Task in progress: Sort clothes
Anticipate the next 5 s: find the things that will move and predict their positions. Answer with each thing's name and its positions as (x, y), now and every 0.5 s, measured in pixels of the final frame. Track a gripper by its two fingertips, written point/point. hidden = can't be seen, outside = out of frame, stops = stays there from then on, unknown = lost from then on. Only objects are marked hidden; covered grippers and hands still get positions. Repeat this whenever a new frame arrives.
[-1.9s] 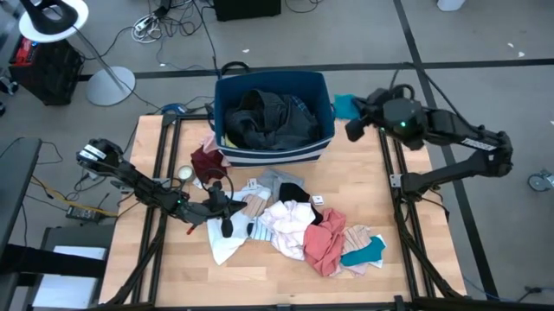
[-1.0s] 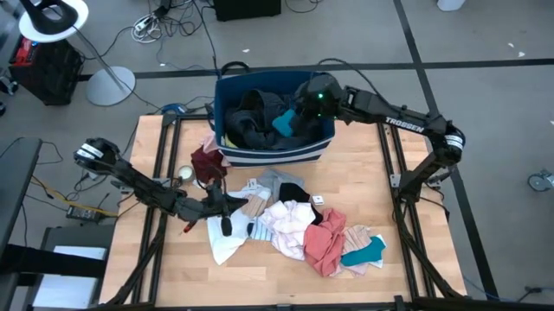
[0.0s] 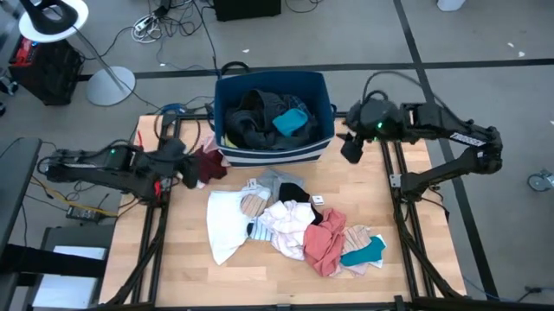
maroon underwear: (209, 164) (209, 164) (209, 164) (209, 164) (211, 165) (216, 172) (235, 153) (255, 130) (264, 124) stops
robot's left gripper: (203, 158)/(203, 158) (203, 154)/(206, 157) (209, 155)/(215, 160) (211, 161)/(218, 164) (221, 167)/(221, 167) (231, 167)/(231, 167) (240, 142)/(240, 142) (256, 82)/(256, 82) (266, 62)/(266, 62) (280, 113)/(280, 113) (273, 128)/(274, 130)
robot's right gripper: (337, 136)/(342, 125) (332, 168)/(337, 159) (328, 174)/(333, 166) (329, 183)/(332, 174) stops

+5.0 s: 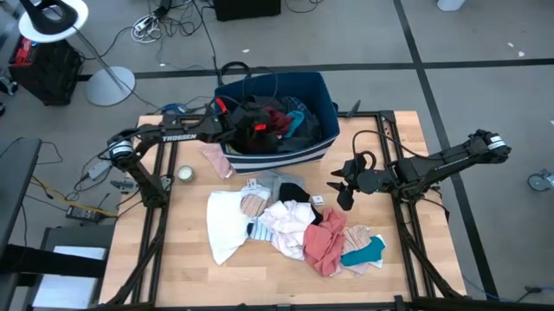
pink sock with tag: (215, 155) (215, 155) (215, 155) (215, 155) (216, 156) (219, 159) (222, 162) (229, 158) (245, 143) (251, 124) (253, 120)
robot's left gripper: (273, 128)/(274, 130) (275, 118)/(278, 122) (247, 118)/(250, 123) (217, 148)/(220, 152) (220, 164)/(224, 166) (222, 165)/(226, 168) (226, 172)/(226, 173) (237, 179)/(237, 179) (246, 146)/(246, 146) (239, 85)/(239, 85) (251, 99)/(251, 99)

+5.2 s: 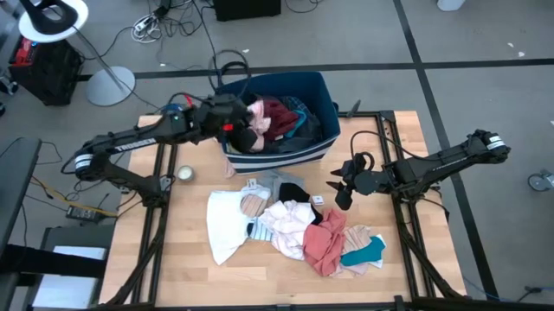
pink sock with tag: (257, 124) (253, 129) (252, 130) (252, 130) (252, 130) (252, 130) (252, 130) (254, 131) stops
pink sock: (230, 163) (230, 163) (230, 163) (230, 162) (228, 160) (227, 157) (226, 155) (225, 155) (224, 151) (228, 120) (271, 122)
robot's left gripper: (253, 113)/(255, 116) (250, 119)/(256, 125) (229, 113)/(235, 120) (209, 144)/(215, 149) (217, 159)/(224, 162) (226, 164)/(232, 166) (230, 169)/(230, 170) (229, 167)/(229, 167) (229, 141)/(229, 141) (240, 101)/(240, 101) (268, 76)/(268, 76)

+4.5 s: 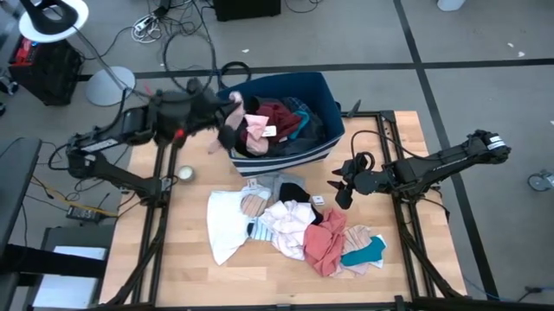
pink sock: (228, 120) (271, 122) (306, 125) (310, 131) (308, 131) stops
robot's left gripper: (240, 101)/(240, 101) (268, 76)/(268, 76) (296, 110)/(296, 110) (293, 125)/(295, 128) (285, 121)/(289, 127) (280, 126)/(283, 134) (244, 161)/(245, 169) (230, 170)/(231, 177) stops
robot's right gripper: (328, 182)/(332, 173) (328, 182)/(332, 173) (328, 182)/(333, 173) (329, 183)/(333, 174) (329, 182)/(333, 173) (329, 182)/(334, 173) (325, 187)/(328, 178) (309, 204)/(311, 194) (301, 215)/(302, 207) (301, 202)/(301, 202) (298, 208)/(299, 204)

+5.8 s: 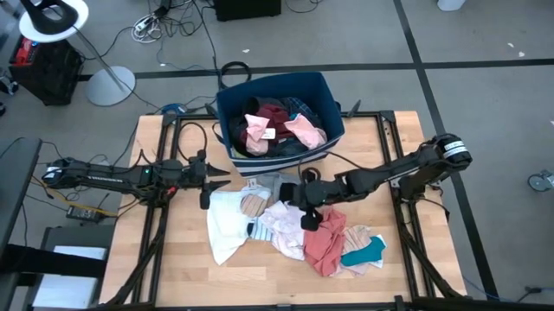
pale lilac underwear: (287, 228) (287, 228) (286, 228) (282, 216) (275, 186) (267, 156) (292, 101) (287, 113) (285, 120) stops
robot's right gripper: (289, 205)/(289, 205) (292, 211)/(292, 206) (297, 217)/(296, 206) (293, 214)/(293, 213) (284, 196)/(284, 196) (274, 124)/(274, 124) (289, 80)/(289, 80) (287, 112)/(287, 111) (278, 135)/(283, 128) (294, 112)/(300, 103) (317, 180)/(320, 170)

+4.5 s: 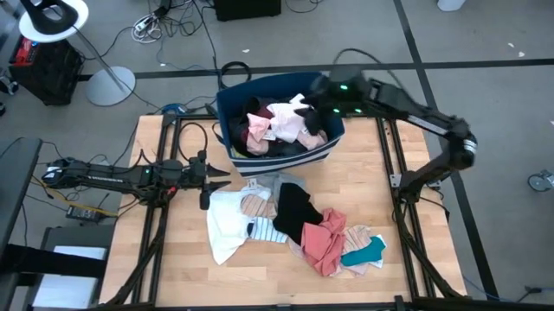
coral underwear: (325, 242) (325, 242) (324, 243) (323, 243) (315, 211) (302, 178) (290, 158) (277, 139) (272, 130) stops
robot's right gripper: (294, 112)/(300, 103) (317, 180)/(320, 170) (332, 214)/(336, 205) (332, 215)/(332, 214) (330, 184)/(330, 184) (304, 127)/(304, 127) (277, 71)/(277, 71) (267, 121)/(268, 119) (261, 142)/(267, 134) (277, 114)/(282, 105) (306, 142)/(310, 131)

